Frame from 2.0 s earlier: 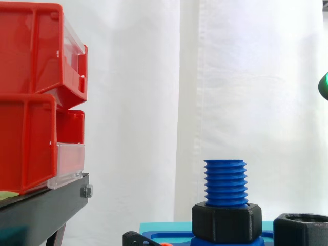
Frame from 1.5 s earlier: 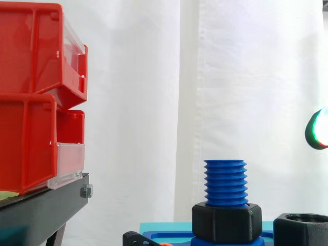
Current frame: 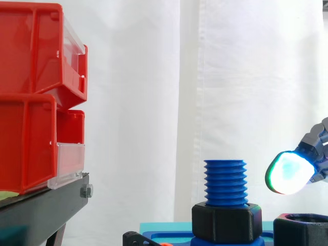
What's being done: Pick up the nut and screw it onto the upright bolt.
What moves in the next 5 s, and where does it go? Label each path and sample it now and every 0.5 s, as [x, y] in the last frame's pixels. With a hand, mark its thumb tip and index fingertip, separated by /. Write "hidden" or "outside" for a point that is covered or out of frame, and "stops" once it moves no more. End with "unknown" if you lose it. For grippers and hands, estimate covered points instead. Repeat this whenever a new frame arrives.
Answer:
black hex nut: [309, 233] [309, 233] [309, 233] [311, 234] [314, 234] [316, 232] [318, 230] [322, 196] [327, 126] [288, 26] [254, 30]
five-fingered robot hand: [327, 202]/[279, 186] [327, 211]/[280, 194] [327, 221]/[276, 203] [327, 229]/[276, 212] [327, 236]/[277, 222] [327, 233]/[282, 222] [327, 231]/[288, 223] [327, 193]/[296, 200] [327, 115]/[306, 147] [308, 20]/[256, 53] [282, 10]/[220, 52]

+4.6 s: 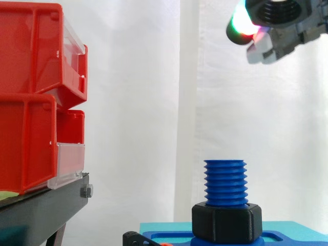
black hex nut: [278, 5] [248, 37] [241, 80] [234, 123] [230, 140] [229, 139] [227, 139] [226, 133] [227, 134] [227, 135] [226, 132]
five-fingered robot hand: [302, 0]/[243, 32] [277, 13]/[214, 57] [265, 61]/[211, 92] [252, 109]/[207, 126] [246, 127]/[206, 139] [242, 126]/[205, 139] [239, 125]/[205, 139] [238, 118]/[203, 134] [239, 120]/[204, 134] [240, 120]/[203, 133] [240, 118]/[202, 130]

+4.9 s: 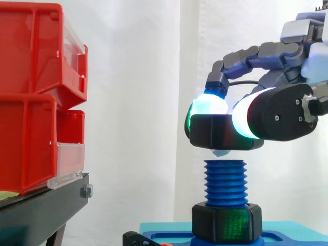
black hex nut: [227, 132] [224, 134] [217, 149] [217, 149] [217, 150] [218, 152] [218, 153] [219, 154] [218, 154] [218, 153] [220, 147]
five-fingered robot hand: [240, 118]/[202, 131] [238, 120]/[200, 133] [231, 136]/[195, 151] [231, 137]/[195, 157] [232, 139]/[196, 163] [234, 143]/[201, 173] [236, 145]/[204, 180] [238, 146]/[205, 180] [237, 145]/[202, 174] [237, 143]/[202, 173] [239, 128]/[202, 163]

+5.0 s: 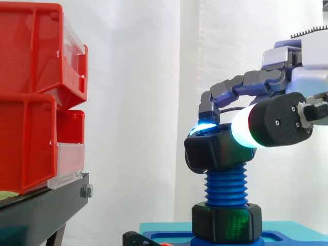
black hex nut: [220, 147] [218, 146] [216, 146] [218, 146] [218, 147] [219, 150] [219, 152] [213, 133] [206, 109] [207, 97] [207, 87]
five-fingered robot hand: [239, 128]/[202, 163] [237, 126]/[203, 163] [236, 126]/[205, 168] [239, 128]/[207, 172] [240, 130]/[205, 172] [242, 132]/[200, 170] [244, 135]/[196, 168] [239, 115]/[189, 154] [233, 91]/[181, 135] [241, 80]/[176, 119] [242, 72]/[173, 107]

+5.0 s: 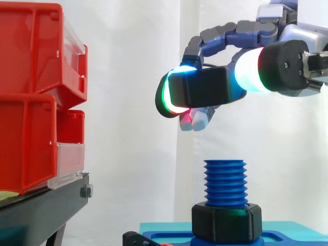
black hex nut: [207, 87] [219, 88] [223, 110] [224, 115] [228, 122] [231, 129] [224, 135] [223, 137] [224, 145] [224, 152] [225, 152]
five-fingered robot hand: [242, 72]/[173, 107] [253, 79]/[184, 108] [255, 100]/[192, 131] [256, 105]/[194, 137] [259, 112]/[197, 143] [263, 119]/[199, 149] [256, 126]/[194, 154] [255, 128]/[193, 157] [256, 134]/[193, 163] [257, 140]/[194, 169] [257, 142]/[194, 172]

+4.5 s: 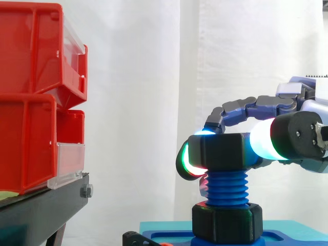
five-fingered robot hand: [257, 140]/[194, 169] [257, 142]/[194, 172] [258, 143]/[194, 175] [259, 146]/[195, 180] [262, 164]/[206, 193] [263, 168]/[188, 176] [265, 154]/[178, 151] [266, 98]/[166, 116] [284, 20]/[162, 118] [274, 64]/[162, 161] [270, 54]/[169, 163]

